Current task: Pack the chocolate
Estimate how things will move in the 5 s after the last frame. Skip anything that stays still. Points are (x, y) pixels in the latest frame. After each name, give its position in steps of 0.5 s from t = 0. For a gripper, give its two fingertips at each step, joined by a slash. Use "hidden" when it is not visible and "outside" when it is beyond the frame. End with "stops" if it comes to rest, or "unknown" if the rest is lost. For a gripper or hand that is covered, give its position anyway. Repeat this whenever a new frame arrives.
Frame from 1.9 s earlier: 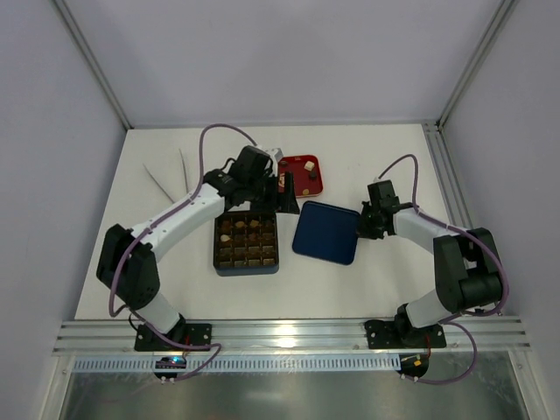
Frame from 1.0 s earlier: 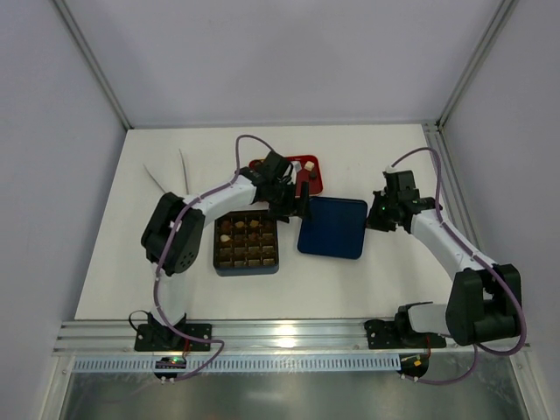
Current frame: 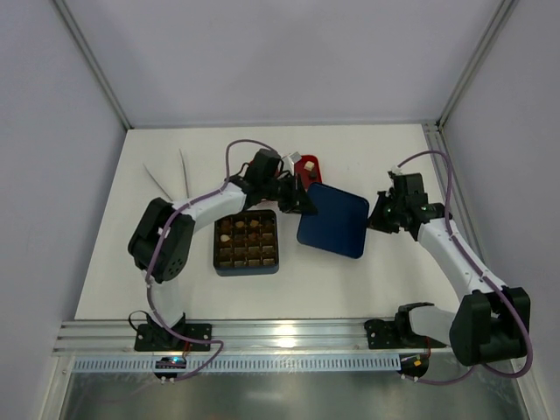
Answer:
dark blue tin lid: (333, 220) (318, 218) (304, 214) (302, 224) (302, 224) (300, 218) (296, 202) (260, 212) (235, 222) (238, 229) (242, 232)
robot's left gripper: (316, 213)/(317, 213) (299, 212)/(300, 211) (286, 211)/(287, 210) (282, 221)/(283, 220) (281, 220)/(282, 218) (254, 203)/(271, 189) (200, 172)/(218, 158) (197, 210)/(218, 199) (197, 226)/(218, 215) (199, 231)/(219, 220) (201, 237)/(221, 227)
robot's right gripper: (365, 224)/(365, 225) (336, 222)/(359, 220) (297, 257)/(318, 237) (297, 248)/(309, 231) (297, 241)/(297, 240) (298, 233)/(299, 231) (299, 200)/(301, 199) (256, 211)/(257, 211) (245, 214)/(245, 214) (248, 221)/(249, 222) (253, 222)/(253, 223)

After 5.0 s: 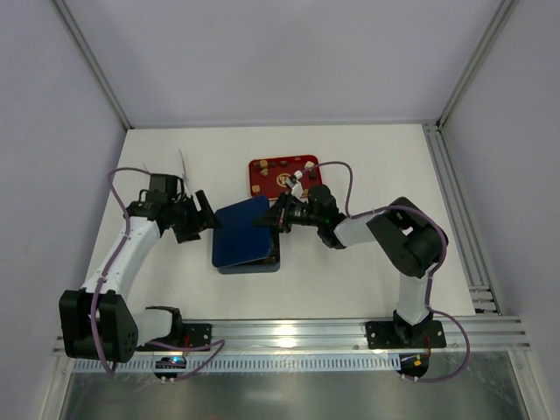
dark blue tin lid: (242, 232) (245, 231) (249, 233) (250, 234) (250, 234) (251, 234) (254, 234) (256, 233) (257, 233) (260, 232) (267, 232)
blue compartment box of chocolates: (248, 241) (250, 240) (251, 239) (251, 239) (251, 239) (252, 239) (254, 238) (256, 238) (257, 237) (260, 237) (267, 236)
robot's left gripper: (201, 236)/(220, 226) (204, 243)/(222, 233) (212, 245)/(230, 236) (214, 245)/(233, 237) (216, 243)/(235, 235) (219, 239)/(238, 232) (224, 237)/(243, 232) (225, 238)/(244, 234) (226, 240)/(245, 234) (229, 241)/(247, 236) (236, 237)/(255, 232)
robot's right gripper: (252, 222)/(253, 223) (256, 221)/(257, 222) (265, 222)/(267, 227) (270, 222)/(277, 229) (278, 222)/(286, 229) (283, 226)/(295, 232) (278, 227)/(291, 232) (281, 233)/(290, 235) (282, 232)/(288, 234) (286, 233)/(291, 234) (288, 235)/(299, 238)

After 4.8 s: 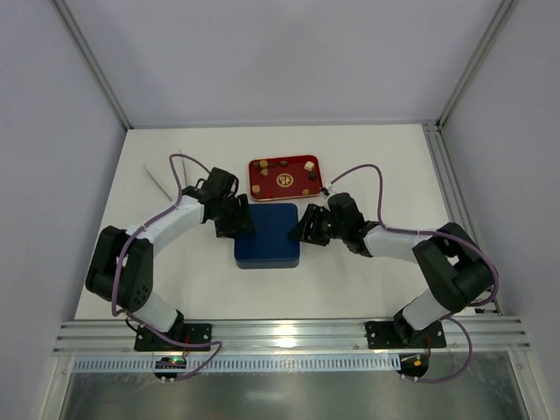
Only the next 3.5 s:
robot's left gripper: (237, 239)/(254, 235) (224, 231)/(247, 226) (231, 218)/(248, 213) (237, 220)/(249, 215) (236, 219)/(251, 213) (214, 203)/(239, 198) (203, 203)/(229, 200) unknown
robot's right gripper: (289, 236)/(299, 239) (290, 233)/(302, 236) (287, 221)/(300, 225) (290, 209)/(296, 212) (291, 212)/(300, 215) (293, 191)/(315, 196) (317, 184)/(343, 186) unknown

